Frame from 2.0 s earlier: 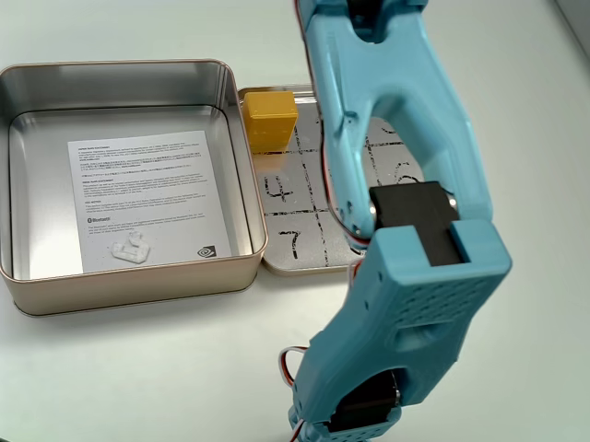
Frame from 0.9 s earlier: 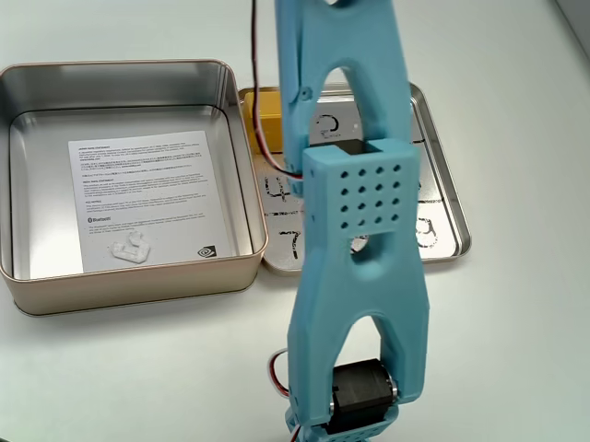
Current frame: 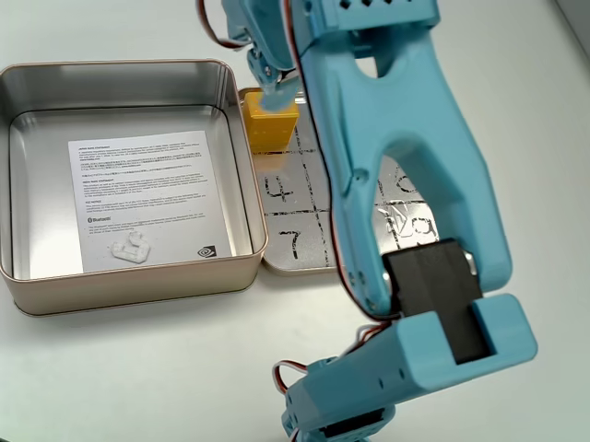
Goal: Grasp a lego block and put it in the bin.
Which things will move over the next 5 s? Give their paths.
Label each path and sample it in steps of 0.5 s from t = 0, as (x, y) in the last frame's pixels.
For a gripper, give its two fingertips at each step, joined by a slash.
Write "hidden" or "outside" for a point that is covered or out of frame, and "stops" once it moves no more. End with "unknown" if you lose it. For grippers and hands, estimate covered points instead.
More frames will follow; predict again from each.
yellow lego block: (270, 122) (270, 122) (270, 122) (270, 122) (270, 122) (270, 122) (270, 122) (270, 122) (269, 122) (267, 120) (254, 79)
blue robot gripper: (273, 107)/(291, 66) (288, 154)/(295, 87) (295, 187)/(297, 102) (289, 166)/(295, 93) (292, 170)/(295, 101) (295, 167)/(298, 100) (285, 171)/(288, 103) (280, 164)/(284, 105) (276, 157)/(281, 107) (272, 147)/(278, 106) (265, 110)/(266, 68)

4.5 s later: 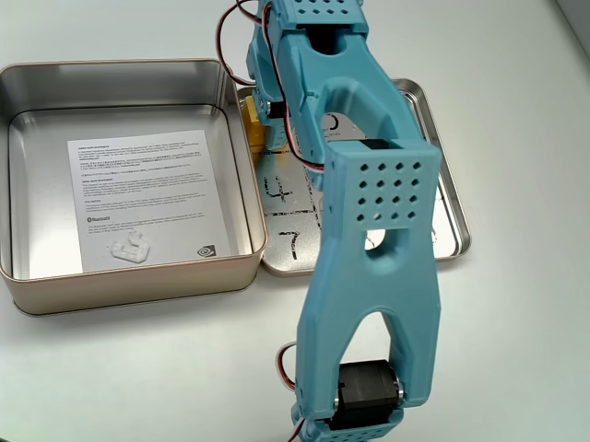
yellow lego block: (268, 122) (255, 82) (242, 41) (77, 139) (127, 158) (139, 169) (150, 180) stops
blue robot gripper: (273, 149)/(278, 109) (265, 112)/(267, 71) (257, 75)/(255, 33) (105, 168)/(83, 124) (149, 185)/(131, 146) (164, 173)/(136, 121) (178, 160)/(142, 97) (286, 9)/(284, 3) (289, 78)/(289, 71) (280, 132)/(280, 124) (273, 124)/(273, 116)

